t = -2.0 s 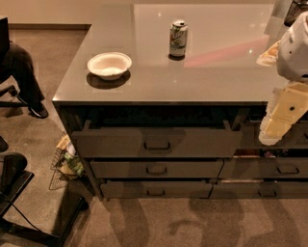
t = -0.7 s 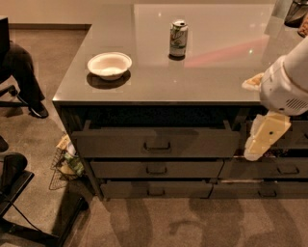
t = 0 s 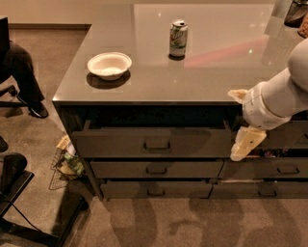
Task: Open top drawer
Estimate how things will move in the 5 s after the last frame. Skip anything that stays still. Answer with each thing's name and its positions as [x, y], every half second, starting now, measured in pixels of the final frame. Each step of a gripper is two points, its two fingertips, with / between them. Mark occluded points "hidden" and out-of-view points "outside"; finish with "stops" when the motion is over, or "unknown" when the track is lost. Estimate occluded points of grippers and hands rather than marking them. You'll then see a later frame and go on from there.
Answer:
grey top drawer: [157, 139] [157, 139] [157, 139] [157, 139] [157, 139] [157, 139] [157, 139] [157, 142] [157, 147] [157, 152] [158, 153]
robot gripper: [229, 93]/[235, 158] [224, 97]/[231, 160] [222, 100]/[230, 163] [210, 113]/[220, 172] [203, 123]/[214, 178] [199, 126]/[210, 178] [198, 127]/[207, 176] [202, 131]/[206, 164] [205, 142]/[208, 163] [206, 150]/[210, 167] [209, 151]/[213, 168]

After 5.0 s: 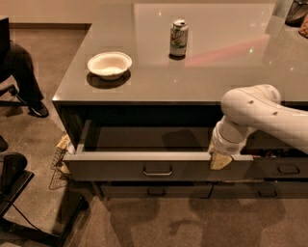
grey top drawer: [158, 153] [158, 157] [158, 159] [158, 161] [158, 162] [158, 162] [158, 162] [158, 162] [158, 162] [158, 162] [158, 168]
robot gripper: [209, 151]/[213, 168] [217, 161]/[220, 172] [220, 164]/[223, 173] [233, 171]/[236, 179] [248, 182]/[251, 191] [233, 163]/[238, 177] [218, 143]/[226, 164] [200, 146]/[202, 152] [192, 147]/[194, 151] [194, 154]/[196, 159] [204, 169]/[207, 174]

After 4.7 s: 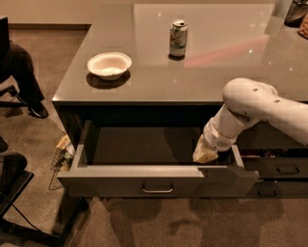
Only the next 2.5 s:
grey top drawer: [158, 162] [158, 172] [158, 182] [158, 185] [158, 189] [158, 191]
robot gripper: [194, 157]/[197, 161] [208, 175]/[211, 181] [222, 193]/[225, 200] [225, 197]/[228, 206] [229, 200]/[231, 213] [231, 203]/[233, 217]

